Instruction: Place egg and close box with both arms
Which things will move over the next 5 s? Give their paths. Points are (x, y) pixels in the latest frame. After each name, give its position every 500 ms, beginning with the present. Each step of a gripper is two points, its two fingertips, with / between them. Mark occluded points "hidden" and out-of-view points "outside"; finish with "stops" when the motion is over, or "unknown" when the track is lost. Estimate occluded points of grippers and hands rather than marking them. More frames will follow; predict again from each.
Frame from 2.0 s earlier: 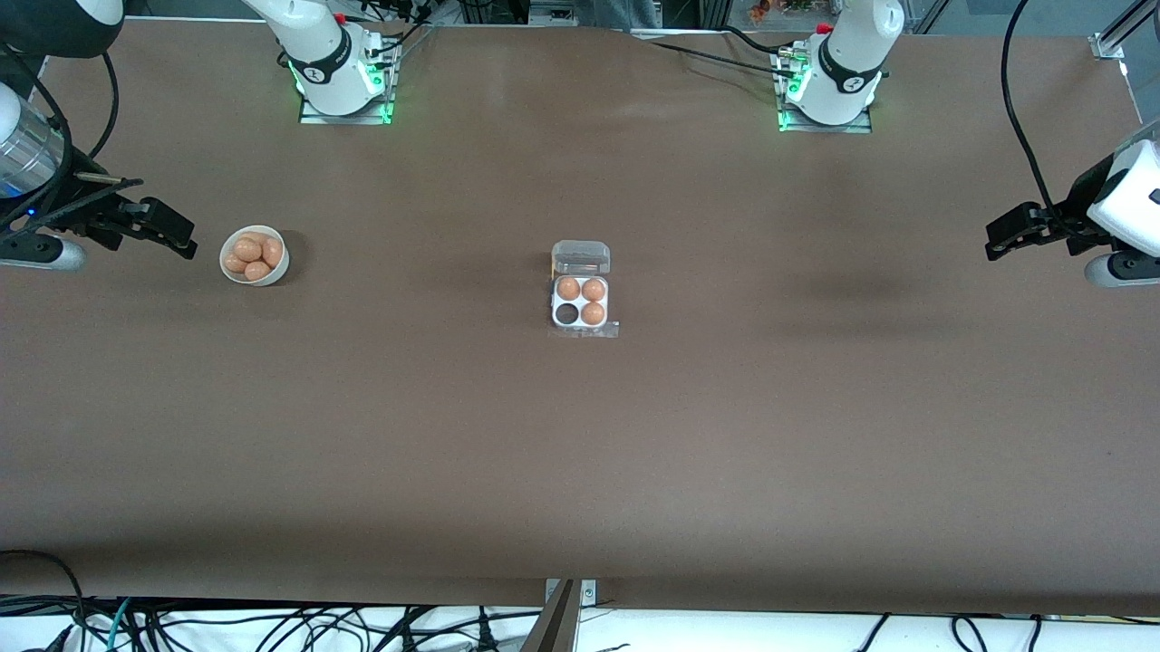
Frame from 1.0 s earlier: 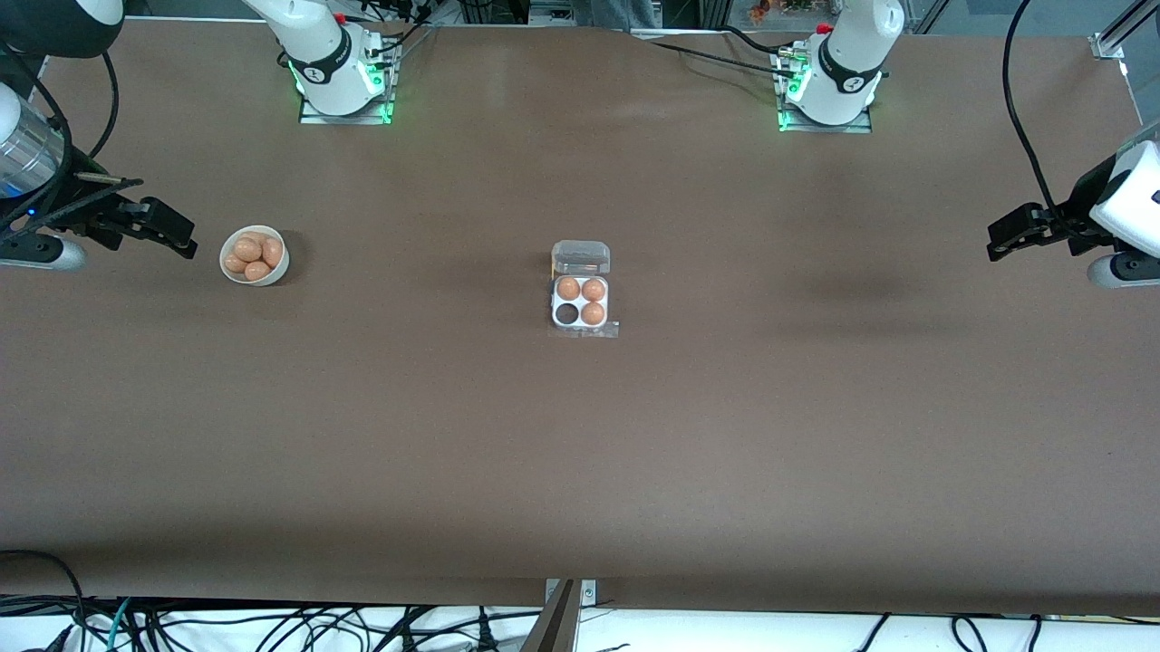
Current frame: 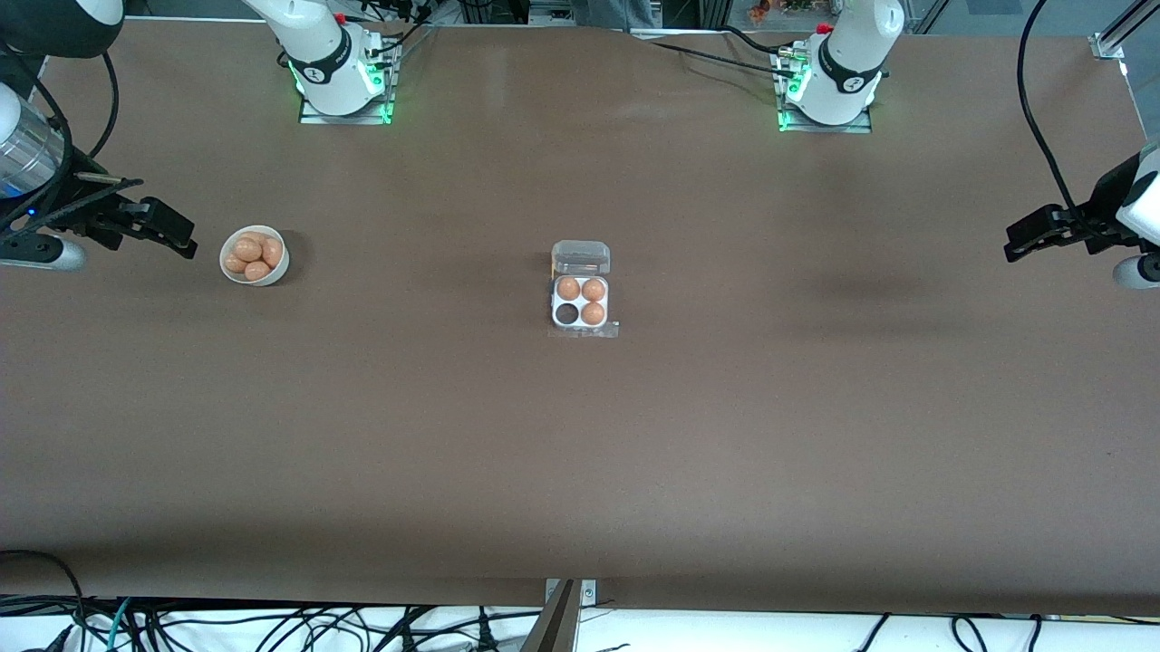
robot's right gripper: (121, 244)/(189, 252) (121, 244)/(189, 252) (136, 238)/(203, 247) (175, 251)/(234, 261) (202, 243)/(256, 248) (228, 251)/(276, 252) (229, 250)/(277, 251) (234, 250)/(271, 251) (241, 251)/(266, 252) (235, 253)/(259, 253) (218, 252)/(245, 252)

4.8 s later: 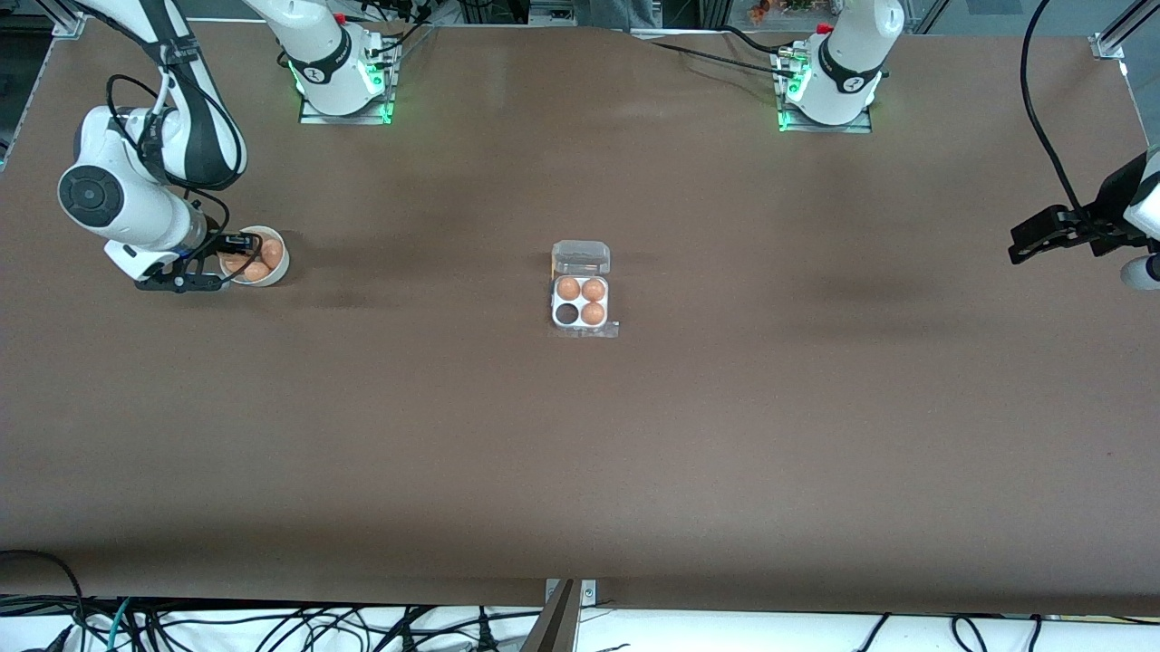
brown egg: (243, 244) (306, 261) (369, 277) (503, 288) (569, 288) (568, 297) (568, 307) stops
robot's left gripper: (1014, 256)/(1091, 248) (1013, 256)/(1089, 249) (1011, 257)/(1087, 249) (1011, 257)/(1087, 249) (1010, 257)/(1086, 249) (990, 252)/(1065, 247) (979, 254)/(1054, 249) (974, 254)/(1048, 250) (958, 251)/(1031, 249) (837, 236)/(877, 240) (748, 214)/(755, 215)
robot's right gripper: (221, 251)/(246, 252) (240, 260)/(268, 258) (347, 282)/(375, 282) (471, 283)/(496, 288) (540, 284)/(564, 289) (554, 296)/(577, 300) (559, 304)/(582, 308) (553, 302)/(587, 309) (548, 308)/(593, 317) (483, 340)/(530, 351) (373, 356)/(424, 364)

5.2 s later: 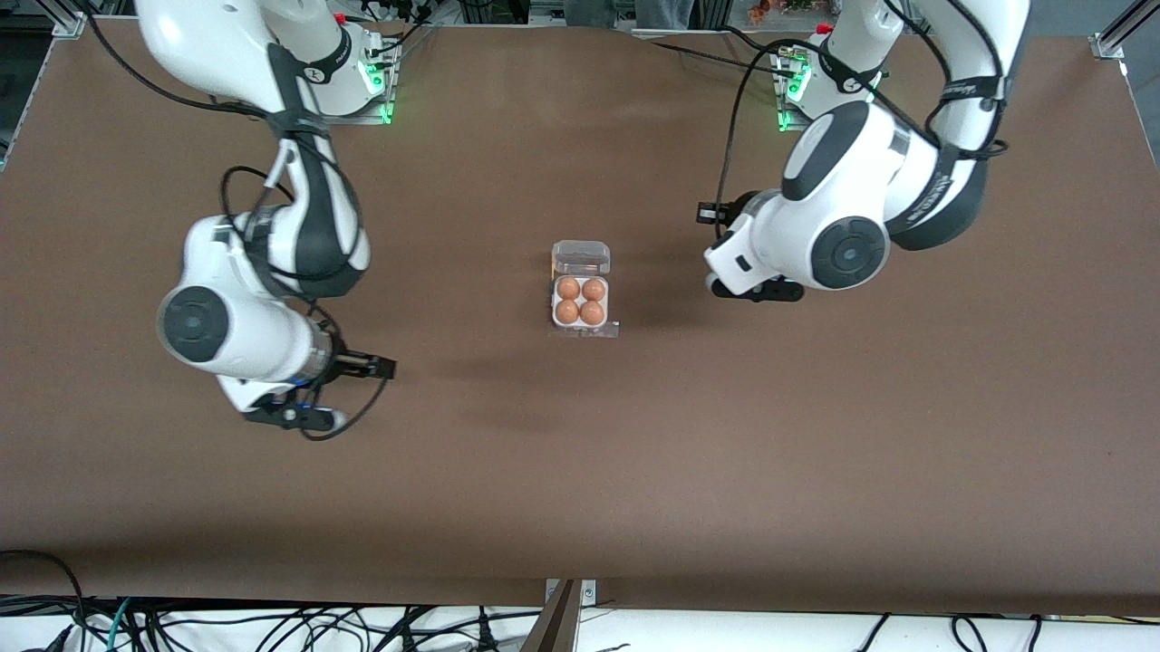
clear plastic egg box lid: (580, 257) (580, 257) (580, 257) (580, 257) (580, 261) (580, 279) (580, 297) stops
robot's left gripper: (721, 209)/(726, 209) (666, 188)/(667, 188) (602, 206)/(603, 206) (589, 208)/(590, 208) (583, 222)/(583, 222) (580, 243)/(581, 243) (595, 279)/(597, 278) (695, 361)/(733, 351) (793, 399)/(851, 378) (892, 376)/(955, 355) (1059, 307)/(1141, 299)
robot's right gripper: (333, 363)/(386, 371) (185, 333)/(247, 340) (104, 246)/(171, 256) (63, 226)/(134, 235) (78, 240)/(148, 247) stops

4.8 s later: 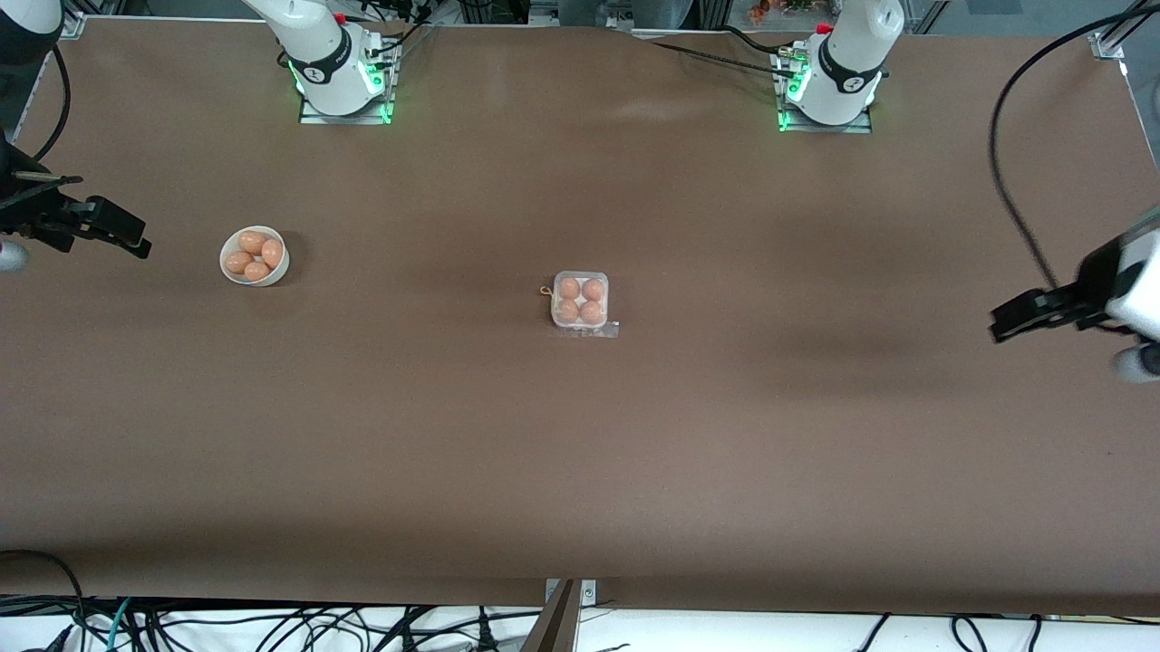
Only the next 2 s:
robot's left gripper: (993, 336)/(1069, 323) (1075, 276)/outside (1058, 247)/(1140, 244) (1049, 240)/(1128, 237) (1044, 242)/(1122, 239)

